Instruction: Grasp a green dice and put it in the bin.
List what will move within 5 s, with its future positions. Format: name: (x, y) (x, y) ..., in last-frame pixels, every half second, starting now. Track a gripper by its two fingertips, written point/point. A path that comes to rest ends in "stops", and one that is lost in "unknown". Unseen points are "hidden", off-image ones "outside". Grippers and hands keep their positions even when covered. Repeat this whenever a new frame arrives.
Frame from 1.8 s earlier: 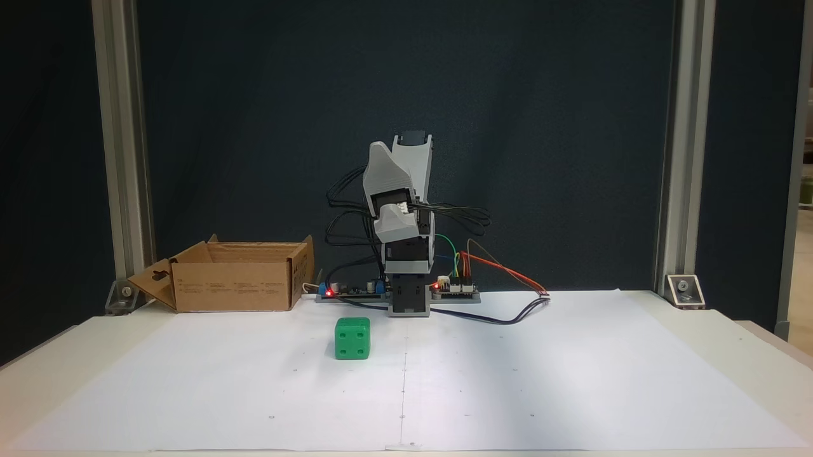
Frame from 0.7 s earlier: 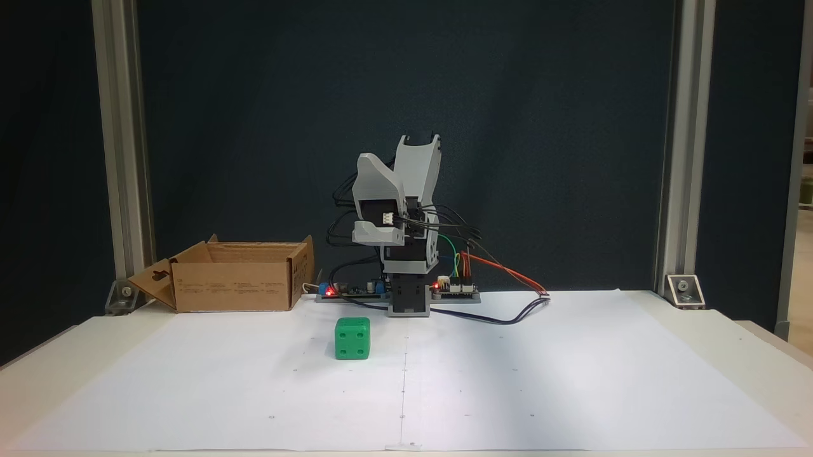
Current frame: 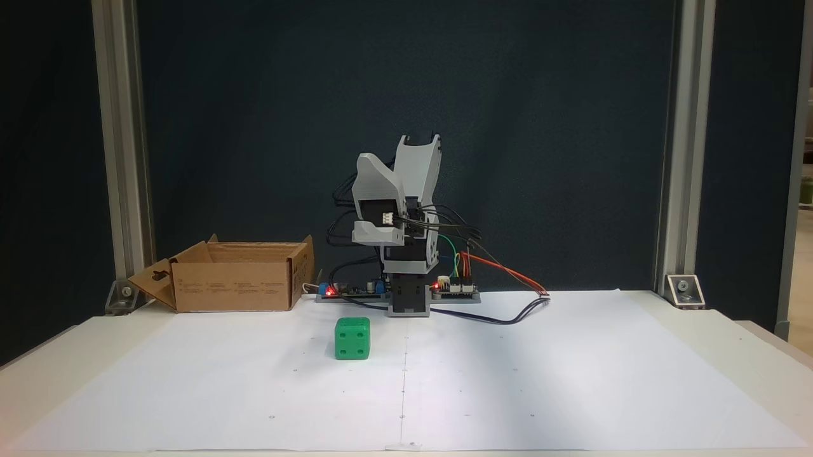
grey robot gripper: (366, 156)/(365, 227) (366, 157)/(365, 230) (356, 157)/(358, 236) (331, 197)/(348, 249) (349, 245)/(366, 257) (365, 270)/(378, 262) (358, 283)/(372, 275) (346, 297)/(362, 292) (347, 301)/(361, 298) (351, 316)/(364, 310) (346, 334)/(359, 326)

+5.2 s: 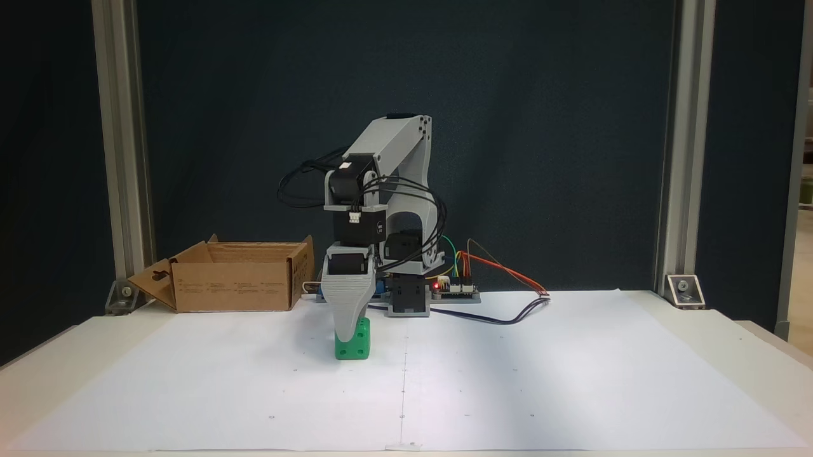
green dice: (352, 339) (352, 339) (352, 339) (352, 335) (347, 294) (313, 200) (263, 197) (230, 218) hidden hidden hidden
grey robot gripper: (344, 341)/(357, 333) (343, 349)/(357, 338) (343, 363)/(357, 348) (343, 361)/(357, 347) (333, 320)/(351, 315) (288, 213)/(322, 217) (238, 203)/(278, 213) (202, 219)/(240, 233) (181, 211)/(219, 235) (196, 148)/(237, 203) (247, 137)/(281, 208)

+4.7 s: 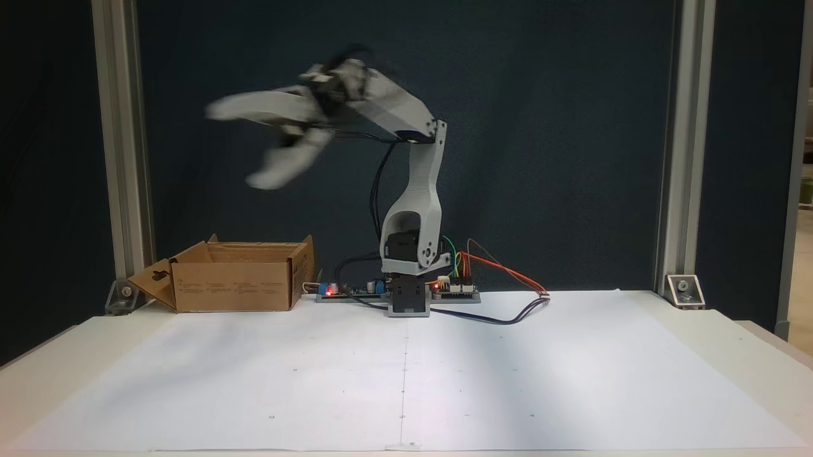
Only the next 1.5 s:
grey robot gripper: (210, 112)/(252, 183) (272, 154)/(301, 226) (335, 197)/(350, 268) (398, 240)/(399, 311)

